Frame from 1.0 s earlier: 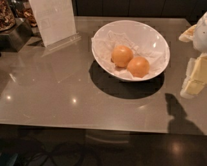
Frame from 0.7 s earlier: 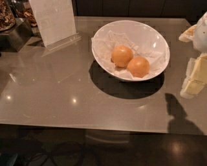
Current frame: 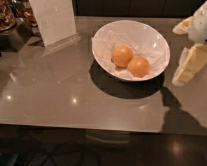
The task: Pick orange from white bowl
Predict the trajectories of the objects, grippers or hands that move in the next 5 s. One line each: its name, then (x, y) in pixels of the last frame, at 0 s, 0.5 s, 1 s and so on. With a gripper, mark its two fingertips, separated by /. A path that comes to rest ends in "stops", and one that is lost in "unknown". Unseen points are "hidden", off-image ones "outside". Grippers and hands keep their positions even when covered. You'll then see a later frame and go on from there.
robot gripper: (176, 83)/(174, 31) (161, 69)/(162, 27) (149, 62)/(154, 29) (146, 60)/(150, 37) (143, 64)/(147, 40) (139, 67)/(143, 45) (137, 70)/(141, 49) (138, 73)/(142, 52) (138, 76)/(143, 54) (138, 75)/(143, 55) (139, 74)/(143, 57)

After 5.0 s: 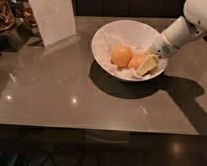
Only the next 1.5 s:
orange: (139, 64) (139, 61) (139, 59) (139, 57)
robot gripper: (139, 74)/(143, 57) (139, 71)/(143, 54) (139, 69)/(143, 51) (138, 67)/(142, 49)

